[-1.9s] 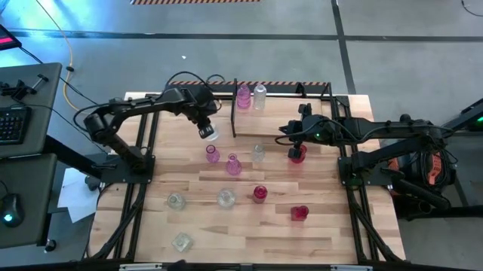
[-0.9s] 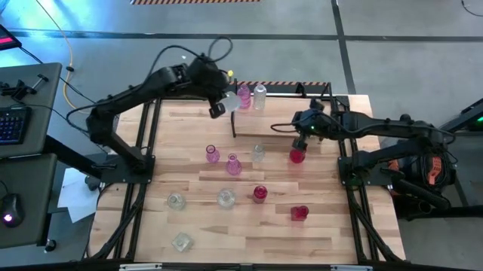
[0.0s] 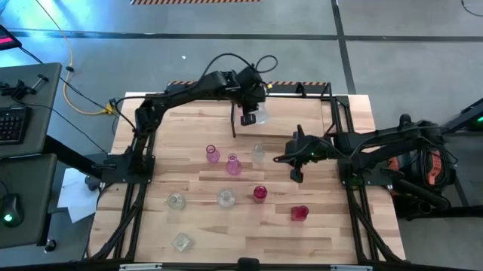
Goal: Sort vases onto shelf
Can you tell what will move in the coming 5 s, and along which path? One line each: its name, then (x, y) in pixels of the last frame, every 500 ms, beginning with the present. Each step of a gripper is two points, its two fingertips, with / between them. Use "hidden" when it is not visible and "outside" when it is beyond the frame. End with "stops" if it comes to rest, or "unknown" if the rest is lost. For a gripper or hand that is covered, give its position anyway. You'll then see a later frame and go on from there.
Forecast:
clear ribbed glass vase: (259, 114) (258, 120) (258, 122) (257, 120) (257, 120) (258, 120) (258, 120) (260, 122) (266, 125) (270, 124) (271, 124)
robot's left gripper: (257, 107)/(258, 108) (259, 117)/(259, 118) (259, 115)/(259, 116) (257, 112)/(257, 112) (259, 111)/(259, 114) (260, 112)/(260, 116) (262, 110)/(262, 116) (260, 108)/(260, 115) (260, 109)/(260, 116) (262, 104)/(262, 110) (247, 76)/(249, 84)
robot's right gripper: (278, 161)/(278, 161) (279, 171)/(279, 171) (281, 172)/(281, 172) (282, 172)/(282, 172) (282, 173)/(282, 173) (282, 173)/(282, 173) (282, 173)/(282, 173) (282, 173)/(282, 173) (282, 173)/(282, 173) (278, 156)/(278, 156) (278, 136)/(278, 136)

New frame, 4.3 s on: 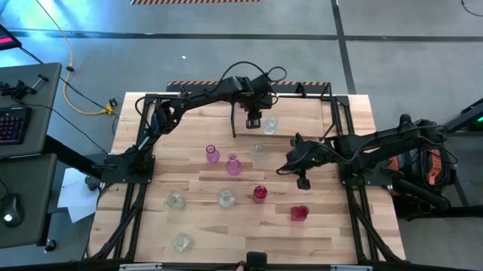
robot's left gripper: (260, 109)/(260, 115) (261, 81)/(262, 88) (233, 89)/(235, 96) (212, 102)/(215, 108) (210, 110)/(214, 115) (211, 109)/(214, 115) (213, 113)/(216, 119) (215, 117)/(218, 124) stops
robot's right gripper: (281, 169)/(281, 169) (278, 141)/(278, 141) (277, 137)/(277, 137) (274, 134)/(274, 134) (274, 129)/(274, 129) (265, 127)/(265, 127) (272, 128)/(272, 128) (281, 122)/(281, 122) (277, 121)/(277, 121) (272, 121)/(272, 121) (268, 123)/(268, 123)

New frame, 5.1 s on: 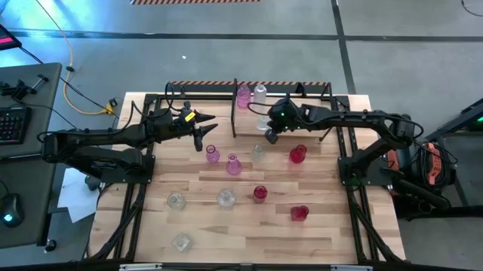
clear ribbed glass vase: (264, 122) (263, 122) (263, 122) (263, 121) (263, 121) (262, 120) (259, 120) (258, 119) (259, 116) stops
robot's right gripper: (267, 124)/(267, 124) (270, 127)/(270, 127) (265, 129)/(265, 129) (261, 125)/(261, 125) (269, 125)/(269, 125) (270, 120)/(270, 120) (268, 121)/(268, 121) (257, 129)/(257, 129) (256, 123)/(256, 123) (256, 118)/(256, 118) (256, 116)/(256, 116)

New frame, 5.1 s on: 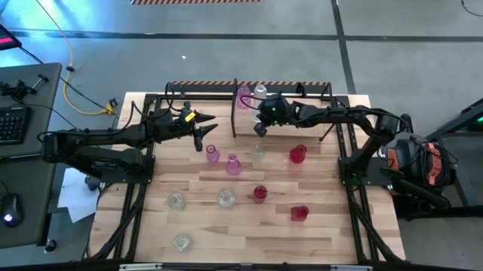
small clear glass vase: (258, 153) (258, 153) (258, 153) (258, 153) (258, 153) (258, 153) (260, 152) (259, 140) (260, 129) (261, 122) (261, 116)
robot's right gripper: (257, 115)/(257, 115) (253, 119)/(253, 119) (252, 140)/(252, 140) (256, 141)/(258, 134) (259, 146)/(262, 139) (257, 149)/(259, 143) (259, 145)/(259, 144) (259, 135)/(259, 135) (262, 125)/(262, 125) (263, 122)/(263, 122) (263, 121)/(263, 121)

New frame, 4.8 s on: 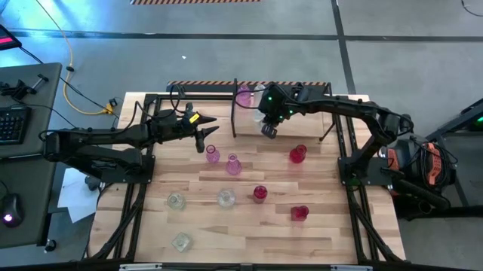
robot's right gripper: (263, 121)/(263, 121) (264, 119)/(264, 119) (260, 120)/(260, 120) (263, 119)/(263, 119) (261, 118)/(262, 117) (260, 117)/(261, 116) (262, 115)/(262, 114) (260, 113)/(261, 111) (279, 107)/(280, 105) (277, 117)/(277, 117) (271, 120)/(271, 120)

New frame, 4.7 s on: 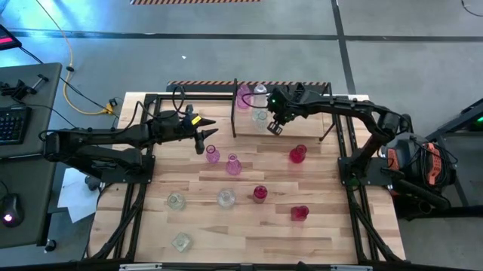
robot's left gripper: (216, 123)/(218, 129) (216, 123)/(218, 129) (216, 123)/(218, 129) (216, 123)/(218, 129) (216, 123)/(218, 129) (216, 122)/(218, 128) (223, 130)/(224, 137) (226, 139)/(227, 146) (211, 132)/(212, 138) (208, 139)/(209, 145) (212, 145)/(213, 150)
robot's right gripper: (276, 118)/(276, 118) (270, 121)/(270, 121) (267, 121)/(267, 121) (266, 121)/(266, 121) (265, 122)/(265, 122) (268, 117)/(268, 117) (279, 117)/(279, 117) (297, 116)/(297, 116) (305, 120)/(305, 120) stops

